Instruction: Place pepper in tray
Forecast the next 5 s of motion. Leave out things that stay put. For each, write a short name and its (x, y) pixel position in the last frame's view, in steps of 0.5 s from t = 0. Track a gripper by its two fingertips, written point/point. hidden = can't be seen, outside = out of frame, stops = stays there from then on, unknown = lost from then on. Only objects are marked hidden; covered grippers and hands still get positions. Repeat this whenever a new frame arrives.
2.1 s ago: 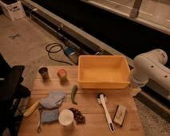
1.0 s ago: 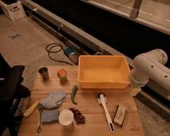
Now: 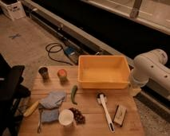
robot's right gripper: (132, 96)/(128, 80) (128, 96)/(122, 80) (113, 96)/(105, 81) (98, 96)/(86, 84) (95, 96)/(83, 85) (93, 93)/(80, 84) (82, 89)/(69, 82) (78, 87)/(65, 81) (77, 92)/(64, 87) (77, 92)/(64, 87) (77, 94)/(64, 89)

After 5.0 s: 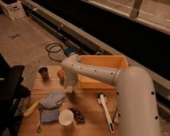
green pepper: (74, 95) (74, 95) (73, 95) (71, 94) (69, 92) (65, 82) (72, 73) (86, 66) (100, 63) (102, 63) (106, 63)
robot's right gripper: (77, 94)/(64, 89) (78, 95)/(65, 90) (77, 96)/(68, 92) (72, 94)/(70, 94) (69, 91)/(68, 91) (65, 80)/(64, 80) (71, 70)/(70, 70) (89, 62)/(88, 61) (103, 59)/(103, 58) (103, 59)/(103, 59) (108, 59)/(108, 58)

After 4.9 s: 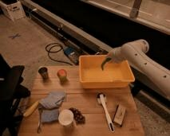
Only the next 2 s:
green pepper: (105, 63) (108, 64) (108, 65) (109, 66) (113, 66)
robot's right gripper: (108, 60)/(107, 59) (110, 61)/(110, 60) (111, 67)/(109, 59) (112, 69)/(109, 58) (112, 69)/(109, 58)

